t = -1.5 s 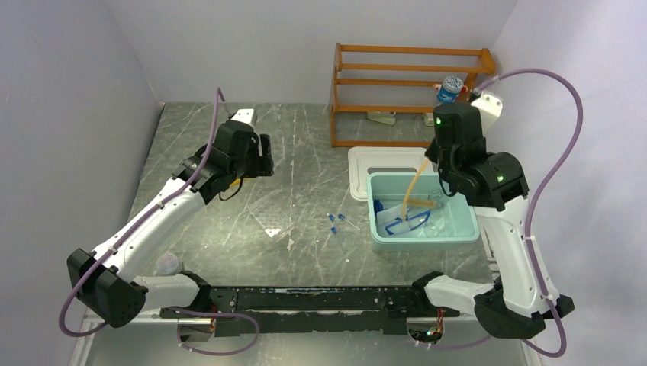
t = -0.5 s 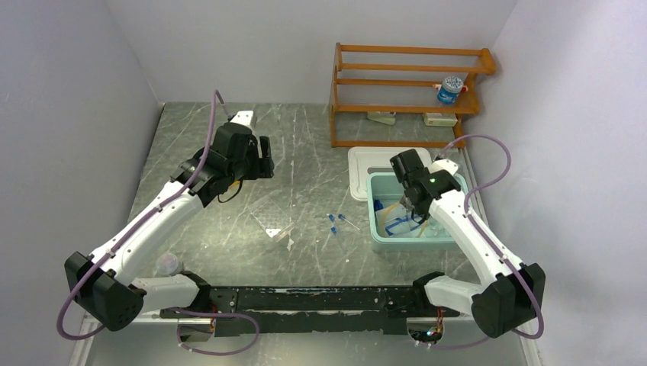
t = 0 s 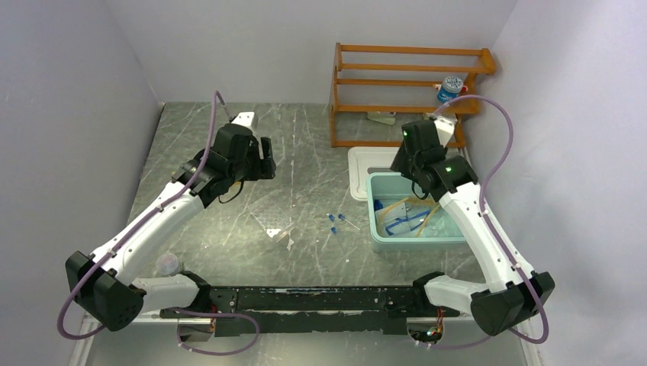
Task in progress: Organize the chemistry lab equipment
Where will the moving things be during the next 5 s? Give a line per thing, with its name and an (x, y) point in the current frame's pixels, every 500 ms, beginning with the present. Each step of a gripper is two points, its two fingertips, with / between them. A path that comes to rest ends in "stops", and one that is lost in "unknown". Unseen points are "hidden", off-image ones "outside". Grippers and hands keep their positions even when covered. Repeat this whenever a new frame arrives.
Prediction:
blue-capped test tube: (329, 238) (329, 238) (329, 238) (329, 238) (324, 249) (314, 261) (313, 262) (313, 261) (311, 250) stops
robot's left gripper: (252, 166)/(275, 166) (253, 173)/(276, 172) (251, 175)/(274, 173) (250, 177)/(273, 174) (250, 177)/(274, 175) (264, 172)/(287, 170) (292, 172)/(308, 176) (308, 173)/(316, 178) (299, 167)/(311, 172) (304, 172)/(309, 174) (306, 171)/(307, 172)
robot's right gripper: (400, 163)/(418, 171) (336, 160)/(352, 160) (324, 209)/(335, 207) (331, 221)/(339, 219) (330, 218)/(332, 217) (324, 190)/(327, 190) (316, 159)/(319, 159) (305, 155)/(307, 156) (309, 156)/(311, 156) (305, 159)/(307, 159) (301, 156)/(307, 158)

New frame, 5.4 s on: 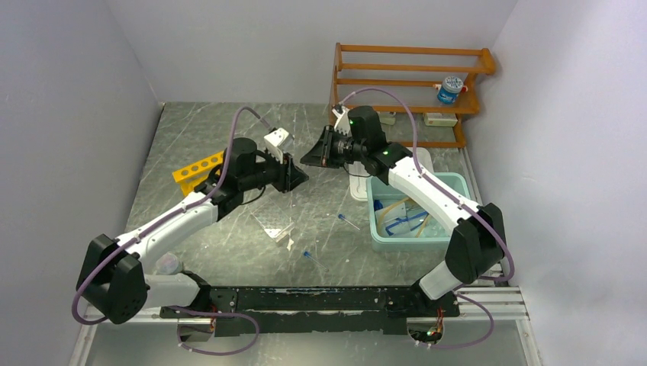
robot's left gripper: (303, 172)/(308, 176) (252, 146)/(274, 150) (176, 113)/(207, 106) (164, 115)/(197, 108) (165, 120)/(197, 112) (167, 123)/(199, 116) (165, 124)/(197, 117) (174, 124)/(209, 119) (218, 153)/(247, 153) (228, 160)/(254, 162) (229, 160)/(254, 161)
robot's right gripper: (303, 161)/(305, 161) (301, 160)/(304, 160) (265, 193)/(268, 191) (245, 201)/(247, 200) (247, 197)/(249, 196) (248, 202)/(250, 201) (248, 205)/(250, 203) (241, 209)/(259, 197) (300, 244)/(312, 236) (313, 260)/(323, 253) (306, 257)/(309, 255)

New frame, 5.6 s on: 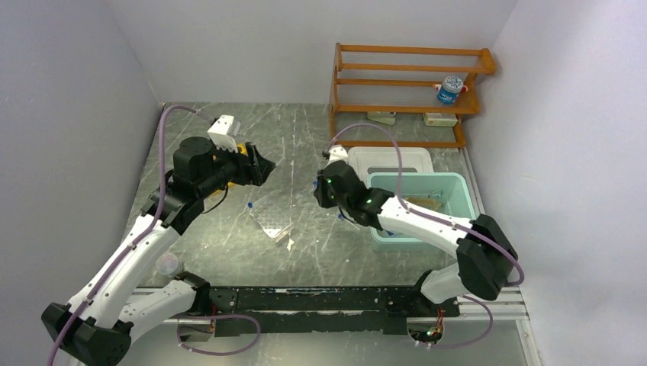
blue-capped test tube: (316, 187) (307, 153) (292, 153) (293, 152) (295, 150) hidden hidden (284, 195) (270, 210) (263, 214) (258, 213)
robot's left gripper: (252, 159)/(274, 163) (282, 171)/(295, 179) (295, 171)/(301, 174) (296, 172)/(297, 173) (293, 168)/(294, 169) (292, 173)/(293, 174) (281, 160)/(294, 172) (242, 113)/(265, 117) (238, 109)/(260, 108) (232, 115)/(255, 115) (227, 122)/(250, 121)
robot's right gripper: (316, 193)/(319, 193) (304, 157)/(306, 157) (290, 156)/(291, 156) (290, 155)/(292, 155) (289, 148)/(294, 148) (291, 151)/(296, 151) (295, 149)/(297, 149) (284, 179)/(287, 177) (266, 209)/(268, 207) (254, 213)/(256, 211) (252, 212)/(254, 209)

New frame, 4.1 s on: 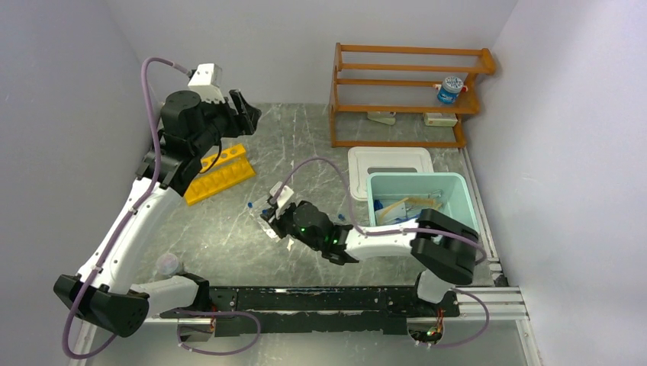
blue-capped test tube: (266, 214) (261, 214) (257, 213) stops
robot's left gripper: (236, 111)/(259, 110) (231, 119)/(254, 119) (227, 123)/(250, 122) (227, 126)/(250, 125) (227, 128)/(250, 127) (227, 129)/(249, 128) (226, 129)/(248, 128) (225, 131)/(247, 130) (225, 132)/(247, 131) (225, 137)/(249, 136) (241, 156)/(264, 159)
robot's right gripper: (262, 213)/(264, 211) (252, 214)/(255, 211) (251, 210)/(254, 208) (250, 209)/(252, 206) (251, 207)/(253, 205) (253, 209)/(255, 207) (254, 213)/(256, 211) (252, 212)/(254, 210) (248, 216)/(259, 206) (270, 190)/(284, 181) (325, 200)/(340, 191)

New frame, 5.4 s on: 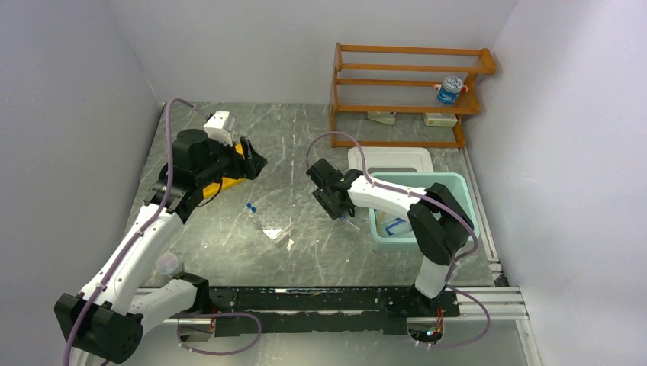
blue-capped test tube: (348, 221) (348, 219) hidden (309, 161) (297, 160) hidden hidden (286, 199) (265, 219) (259, 217) (259, 216)
robot's left gripper: (243, 156)/(265, 160) (244, 158)/(266, 161) (251, 160)/(271, 164) (291, 181)/(305, 186) (299, 179)/(304, 181) (297, 180)/(298, 180) (287, 175)/(297, 185) (250, 143)/(269, 145) (239, 128)/(259, 129) stops
robot's right gripper: (337, 212)/(349, 203) (343, 219)/(347, 215) (336, 210)/(338, 209) (306, 156)/(307, 156) (297, 158)/(298, 157) (291, 159)/(298, 157) (293, 163)/(295, 162) (299, 181)/(301, 179) (260, 219)/(262, 217) (255, 218)/(257, 216) (256, 215)/(258, 213)

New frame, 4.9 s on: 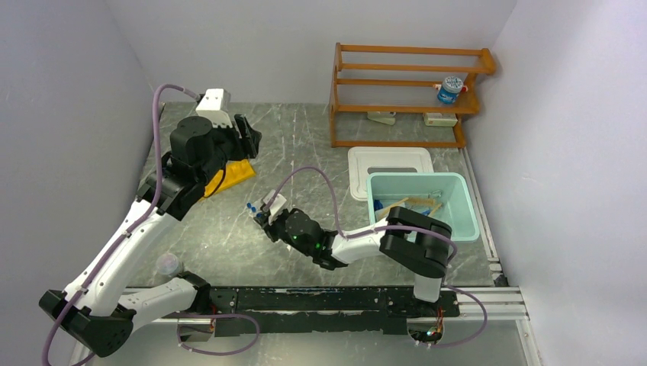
robot's left gripper: (239, 132)/(259, 133) (239, 134)/(259, 134) (239, 136)/(259, 137) (239, 138)/(259, 138) (238, 138)/(257, 139) (236, 138)/(257, 138) (234, 140)/(258, 140) (252, 165)/(273, 165) (257, 169)/(277, 169) stops
robot's right gripper: (256, 216)/(258, 213) (254, 212)/(257, 210) (255, 212)/(258, 210) (257, 213)/(259, 211) (253, 215)/(258, 210) (253, 205)/(265, 194) (304, 167)/(319, 164) (328, 158)/(346, 157) (334, 164)/(353, 163) (339, 160)/(358, 160) (342, 166)/(358, 167)

